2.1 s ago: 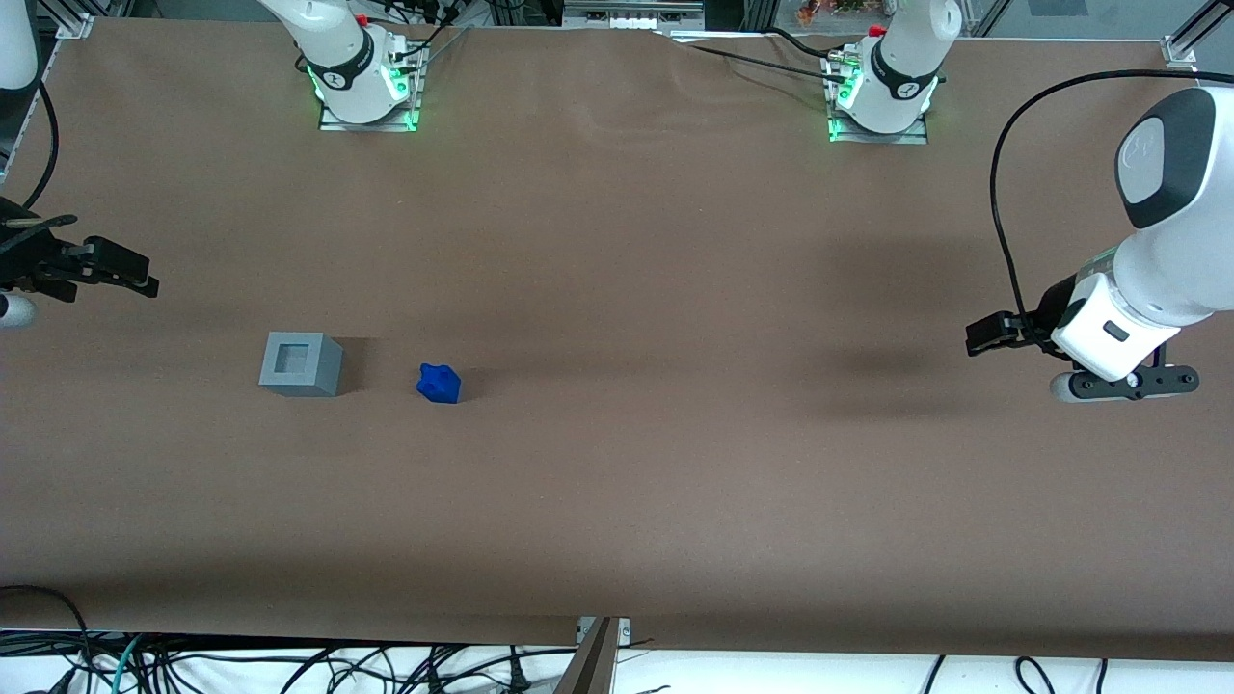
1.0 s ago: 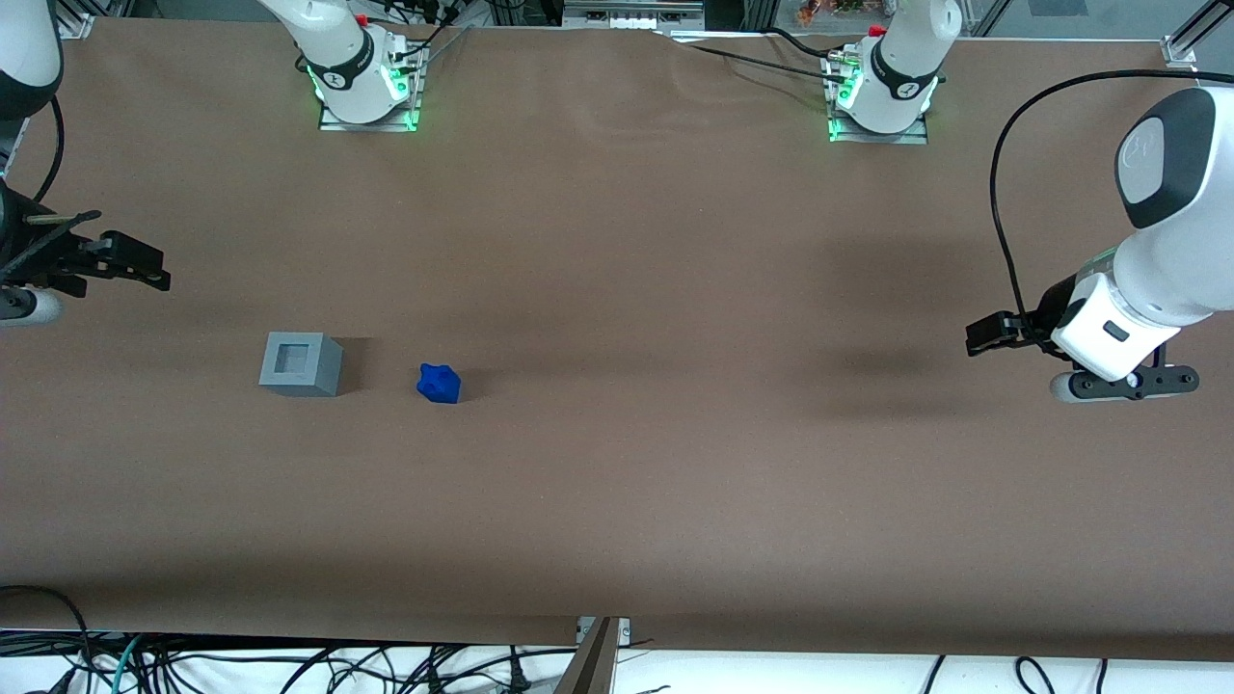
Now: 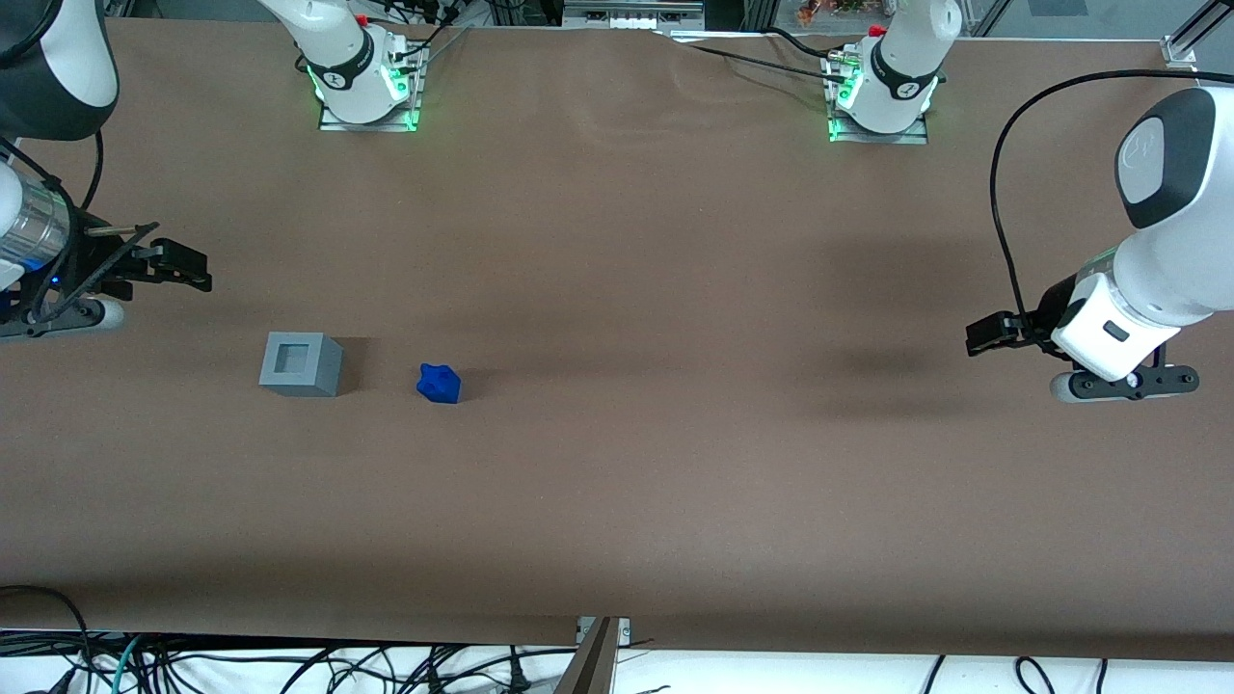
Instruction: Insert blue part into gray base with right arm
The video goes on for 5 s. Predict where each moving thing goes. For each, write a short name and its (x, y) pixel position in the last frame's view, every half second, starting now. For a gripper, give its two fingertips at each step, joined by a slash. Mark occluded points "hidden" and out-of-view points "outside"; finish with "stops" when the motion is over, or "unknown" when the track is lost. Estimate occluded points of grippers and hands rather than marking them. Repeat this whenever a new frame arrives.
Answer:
blue part: (440, 384) (440, 384) (440, 384) (440, 384) (440, 384) (438, 384) (409, 384) (318, 376) (272, 368) (275, 362) (280, 355)
gripper: (134, 294)/(206, 285) (211, 321)/(278, 317) (329, 348)/(386, 355) (391, 358)/(440, 370) (401, 368)/(449, 379) (407, 375)/(454, 384) (414, 376)/(440, 380) (295, 367)/(326, 367) (247, 369)/(277, 365) (258, 360)/(287, 357) (260, 351)/(289, 350)

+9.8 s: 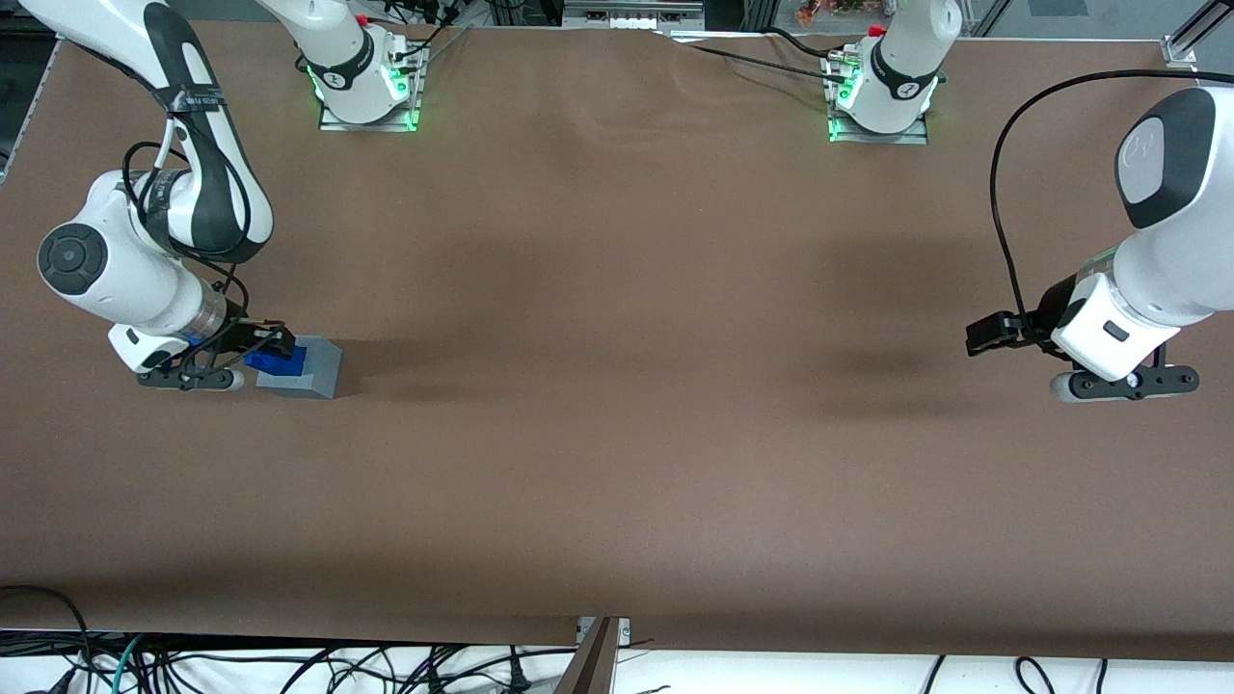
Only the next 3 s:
gripper: (260, 353)/(288, 354) (260, 353)/(289, 354) (261, 352)/(289, 353) (267, 350)/(295, 351) (264, 348)/(301, 351) (231, 345)/(286, 348) (145, 292)/(212, 293)

